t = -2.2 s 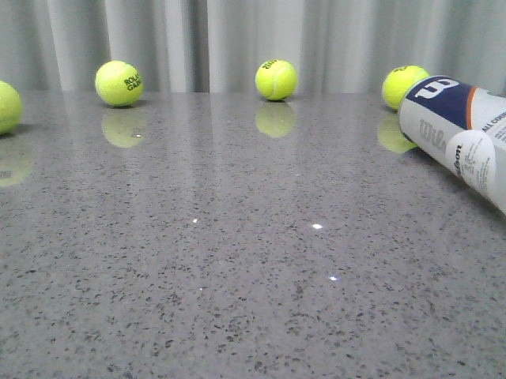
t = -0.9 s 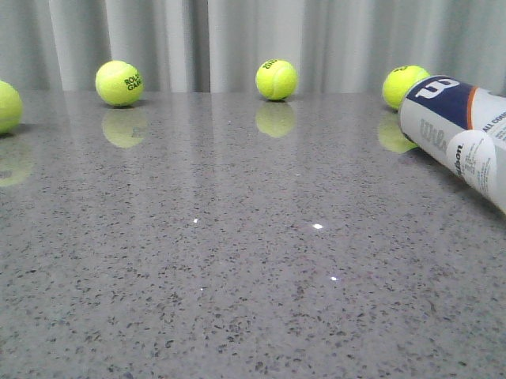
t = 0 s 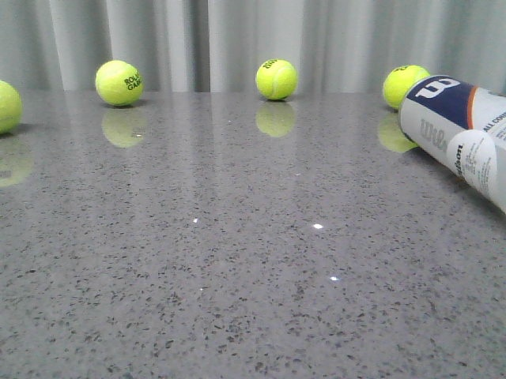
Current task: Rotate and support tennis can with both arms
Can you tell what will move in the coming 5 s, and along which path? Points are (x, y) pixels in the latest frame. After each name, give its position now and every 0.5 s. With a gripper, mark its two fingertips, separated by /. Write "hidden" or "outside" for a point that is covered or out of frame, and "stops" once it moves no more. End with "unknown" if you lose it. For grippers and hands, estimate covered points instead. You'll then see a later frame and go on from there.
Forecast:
white and blue tennis can: (471, 142) (471, 142) (471, 139) (445, 112) (369, 102) (281, 132) (273, 135) (272, 136) (272, 147) (273, 151) (272, 144)
robot's right gripper: outside outside outside outside (419, 149)/(440, 135) (345, 204)/(338, 168) (340, 205)/(333, 160) (342, 183)/(335, 138) (376, 74)/(376, 74) (452, 50)/(452, 50) outside

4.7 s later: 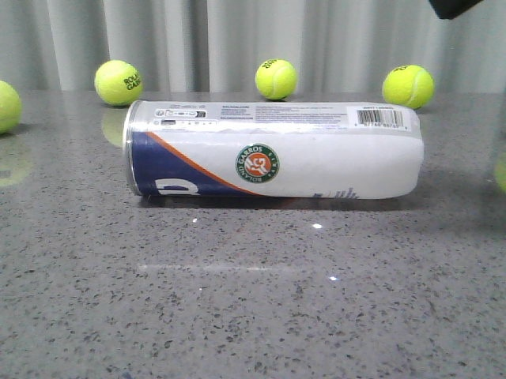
white and blue tennis can: (273, 149) (272, 141) (271, 143) (272, 148) (273, 149) (272, 144) (272, 142) (272, 144) (275, 137) (278, 130) (267, 26)
robot's left gripper: outside outside outside outside outside (104, 133)/(136, 74) (149, 173)/(175, 122) (210, 151)/(233, 99) (245, 139)/(252, 119) (254, 112)/(255, 108) outside

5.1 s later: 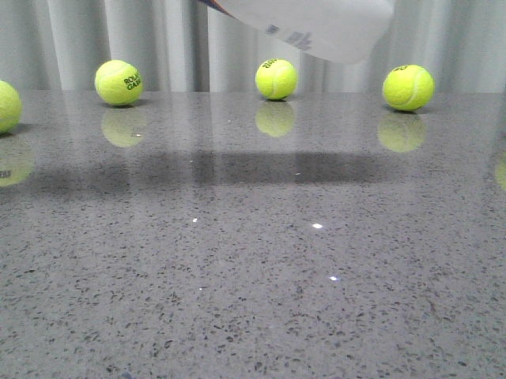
white and blue tennis can: (265, 3) (224, 22) (184, 42) (150, 59) (142, 71) (170, 71) stops

